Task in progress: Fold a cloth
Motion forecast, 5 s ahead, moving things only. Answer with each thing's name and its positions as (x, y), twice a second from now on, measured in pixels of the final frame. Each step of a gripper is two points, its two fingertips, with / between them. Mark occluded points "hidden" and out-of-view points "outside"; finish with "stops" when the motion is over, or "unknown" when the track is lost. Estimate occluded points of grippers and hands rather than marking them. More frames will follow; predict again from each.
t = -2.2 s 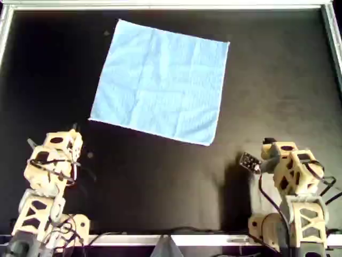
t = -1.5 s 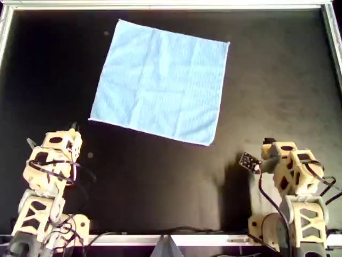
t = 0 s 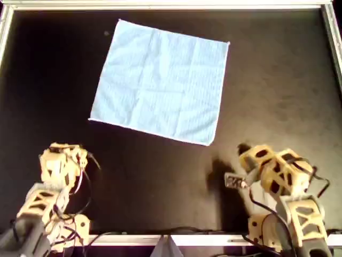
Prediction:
light blue cloth: (161, 84) (161, 84) (161, 84) (161, 84) (161, 84) (161, 84) (161, 84) (160, 85) (159, 94) (165, 102) (165, 94)
left gripper: (78, 154)/(79, 160) (82, 151)/(83, 160) (85, 136)/(85, 148) (91, 120)/(91, 133) (96, 109)/(97, 121) (97, 110)/(98, 119) (97, 115)/(97, 118) (95, 117)/(96, 120) (95, 136)/(96, 139) (102, 147)/(102, 150) (105, 127)/(106, 130)
right gripper: (240, 145)/(241, 150) (231, 149)/(233, 158) (220, 142)/(223, 152) (207, 143)/(211, 152) (203, 133)/(207, 143) (202, 131)/(206, 140) (203, 135)/(205, 139) (204, 135)/(206, 139) (218, 142)/(220, 145) (224, 147)/(226, 149) (223, 124)/(224, 126)

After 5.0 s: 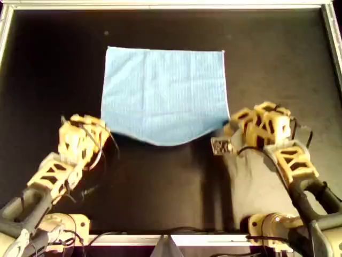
light blue cloth: (165, 94) (165, 86) (167, 80) (168, 75) stops
left gripper: (105, 127)/(106, 130) (109, 106)/(109, 108) (114, 82)/(114, 85) (115, 65)/(116, 68) (111, 59)/(111, 61) (110, 56)/(112, 62) (104, 44)/(106, 54) (85, 53)/(87, 63) (68, 98)/(71, 107) (72, 119)/(73, 126) (81, 120)/(82, 128)
right gripper: (223, 124)/(224, 126) (220, 94)/(221, 97) (220, 69)/(222, 72) (222, 56)/(223, 60) (220, 54)/(222, 57) (220, 52)/(221, 57) (228, 35)/(228, 45) (252, 41)/(252, 52) (266, 102)/(265, 111) (258, 131)/(256, 140) (248, 130)/(247, 138)

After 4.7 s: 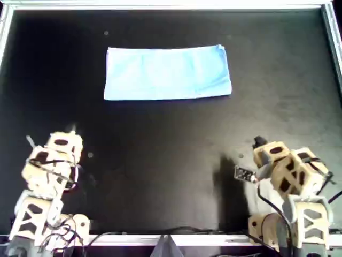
left gripper: (73, 124)/(75, 131) (86, 116)/(87, 126) (98, 109)/(99, 121) (109, 96)/(110, 110) (114, 87)/(114, 100) (115, 85)/(115, 97) (115, 91)/(116, 96) (111, 81)/(112, 88) (110, 76)/(111, 92) (111, 88)/(111, 103) (115, 82)/(115, 98)
right gripper: (256, 138)/(254, 146) (243, 124)/(243, 133) (229, 111)/(231, 121) (218, 95)/(222, 106) (216, 84)/(219, 96) (215, 85)/(219, 94) (215, 89)/(218, 94) stops

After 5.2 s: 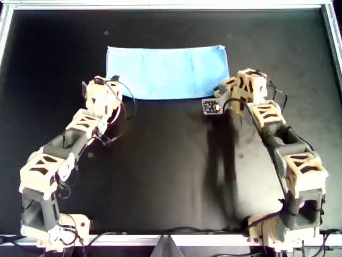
light blue cloth: (168, 73) (168, 73) (168, 73) (167, 87) (166, 101) (169, 114) (170, 117) stops
left gripper: (116, 76)/(116, 94) (117, 81)/(117, 94) (117, 89)/(118, 93) (114, 104)/(115, 107) (111, 119)/(111, 122) (113, 132)/(114, 136) (112, 131)/(113, 140) (103, 126)/(104, 137) (92, 123)/(94, 133) (88, 121)/(90, 130) (88, 121)/(90, 130)
right gripper: (215, 89)/(217, 94) (215, 89)/(217, 94) (215, 90)/(217, 94) (217, 105)/(219, 108) (219, 120)/(220, 123) (222, 132)/(224, 136) (226, 133)/(228, 141) (232, 131)/(233, 141) (238, 133)/(237, 141) (235, 141)/(235, 149) (229, 141)/(232, 152)

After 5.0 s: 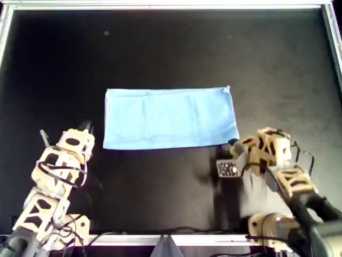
light blue cloth: (170, 118) (170, 118) (170, 118) (169, 118) (161, 118) (147, 115) (135, 119) (132, 121) stops
left gripper: (88, 121)/(90, 130) (88, 121)/(90, 130) (88, 121)/(90, 130) (88, 121)/(90, 130) (88, 121)/(90, 130) (87, 120)/(89, 129) (85, 119)/(88, 127) (84, 118)/(88, 126) (84, 118)/(88, 126) (84, 118)/(88, 126) (76, 117)/(80, 123)
right gripper: (229, 141)/(232, 152) (227, 137)/(230, 146) (225, 134)/(228, 142) (223, 137)/(225, 140) (206, 131)/(207, 135) (162, 108)/(163, 112) (123, 122)/(125, 125) (111, 129)/(114, 133) (109, 129)/(114, 134) (164, 102)/(166, 110) (248, 100)/(248, 108)

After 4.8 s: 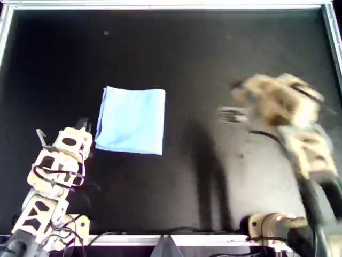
left gripper: (84, 118)/(88, 126) (64, 115)/(68, 119) (62, 113)/(67, 118) (63, 128)/(67, 133) (65, 142)/(67, 148) (65, 155)/(67, 159) stops
right gripper: (232, 85)/(233, 94) (272, 123)/(270, 130) (270, 130)/(269, 137) (271, 135)/(270, 141) (273, 140)/(271, 145) (268, 152)/(268, 156) stops

